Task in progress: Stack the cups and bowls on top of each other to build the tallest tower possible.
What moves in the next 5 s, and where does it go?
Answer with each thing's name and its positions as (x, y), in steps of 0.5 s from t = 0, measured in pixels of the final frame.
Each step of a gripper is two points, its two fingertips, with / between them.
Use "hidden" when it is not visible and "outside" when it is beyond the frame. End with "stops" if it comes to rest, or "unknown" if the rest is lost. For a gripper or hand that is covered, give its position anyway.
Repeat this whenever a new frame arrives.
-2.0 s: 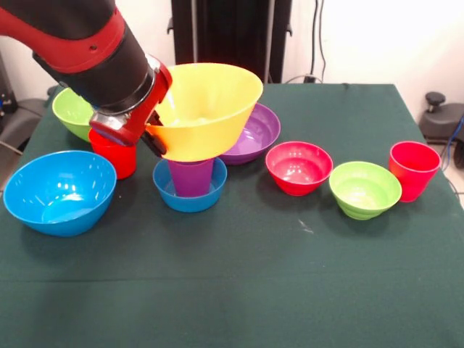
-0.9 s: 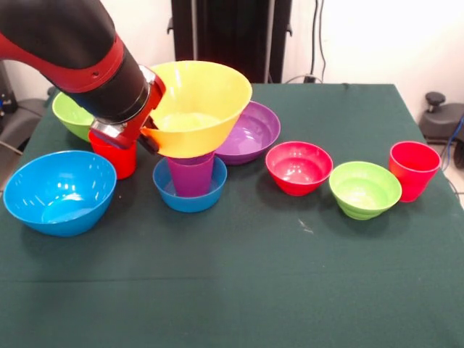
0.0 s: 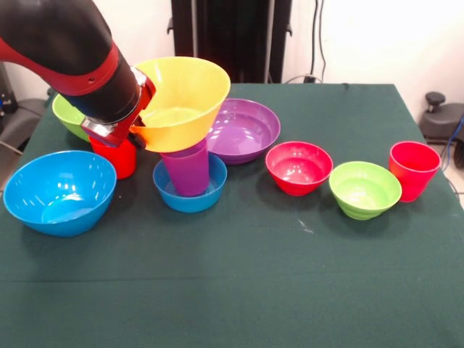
large yellow bowl: (175, 104) (185, 107) (205, 106) (205, 107) (204, 103) (202, 104) (196, 106) (181, 106) (173, 109) (173, 108) (176, 100)
gripper: (150, 141)/(150, 141) (153, 141)/(153, 141) (165, 139)/(165, 139) (173, 142)/(173, 142) (175, 143)/(175, 143) (173, 144)/(173, 144) (167, 147)/(167, 147) (155, 147)/(155, 147) (146, 150)/(146, 150) (144, 150)/(144, 150) (149, 145)/(149, 145)

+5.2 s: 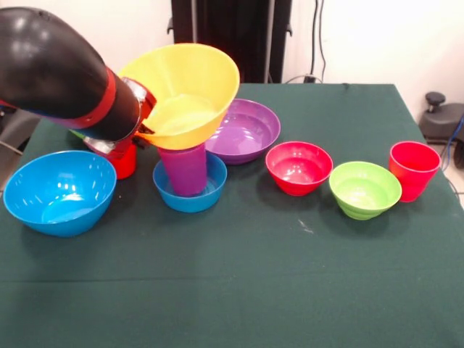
large yellow bowl: (178, 96) (177, 93) (181, 95) (190, 98) (208, 100) (211, 101) (197, 101) (182, 101) (167, 99) (167, 90) (177, 82)
gripper: (154, 139)/(154, 139) (160, 137)/(160, 137) (164, 142)/(164, 142) (167, 142)/(167, 142) (173, 136)/(173, 136) (159, 130)/(159, 130) (143, 130)/(143, 130) (131, 130)/(131, 130) (114, 127)/(114, 127) (115, 119)/(115, 119) (144, 113)/(144, 113)

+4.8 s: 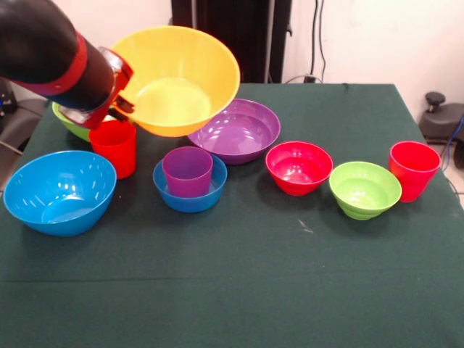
large yellow bowl: (173, 81) (187, 86) (188, 97) (189, 101) (186, 104) (175, 105) (176, 96) (172, 93) stops
gripper: (136, 113)/(136, 113) (152, 121)/(152, 121) (153, 131)/(153, 131) (158, 136)/(158, 136) (161, 141)/(161, 141) (149, 143)/(149, 143) (134, 128)/(134, 128) (128, 125)/(128, 125) stops

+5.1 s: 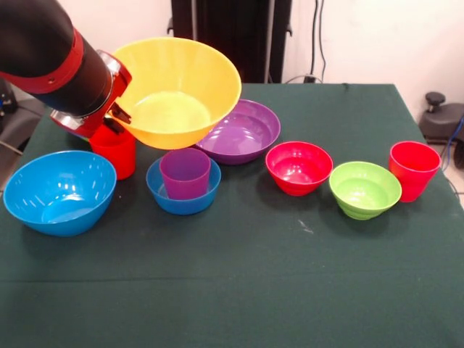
large yellow bowl: (173, 93) (182, 99) (193, 110) (197, 116) (192, 117) (183, 115) (143, 124) (138, 126) (150, 126) (189, 122) (227, 117)
purple cup: (185, 174) (185, 174) (185, 174) (185, 174) (185, 173) (186, 171) (186, 168) (187, 167) (189, 168) (188, 168) (187, 164)
ribbed red-orange cup: (114, 150) (114, 150) (114, 150) (114, 150) (114, 151) (113, 152) (86, 148) (63, 144) stops
gripper: (129, 125)/(129, 125) (137, 129)/(137, 129) (151, 145)/(151, 145) (153, 147)/(153, 147) (162, 148)/(160, 152) (173, 139)/(159, 162) (174, 139)/(160, 163) (174, 138)/(160, 162) (174, 134)/(160, 158) (182, 98)/(167, 125) (190, 49)/(169, 78)

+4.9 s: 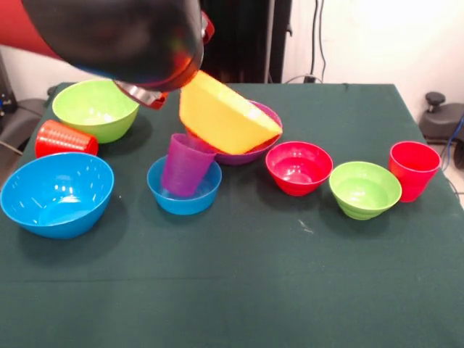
large yellow bowl: (225, 117) (232, 117) stops
gripper: (189, 63)/(170, 92) (184, 50)/(162, 79) (156, 60)/(135, 89) (114, 215)/(89, 239) (161, 216)/(143, 240) (179, 147)/(163, 170) (184, 152)/(166, 175) (174, 150)/(155, 174) (150, 107)/(133, 139) (83, 34)/(59, 65) (37, 21)/(3, 45)

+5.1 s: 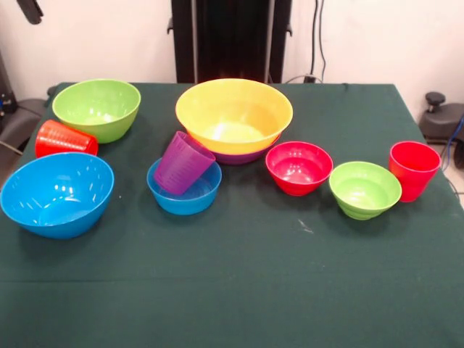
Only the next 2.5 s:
gripper: (38, 26)/(5, 49) (55, 37)/(25, 60) (92, 39)/(66, 64) (125, 36)/(102, 63) (125, 51)/(101, 77) (116, 61)/(91, 86)

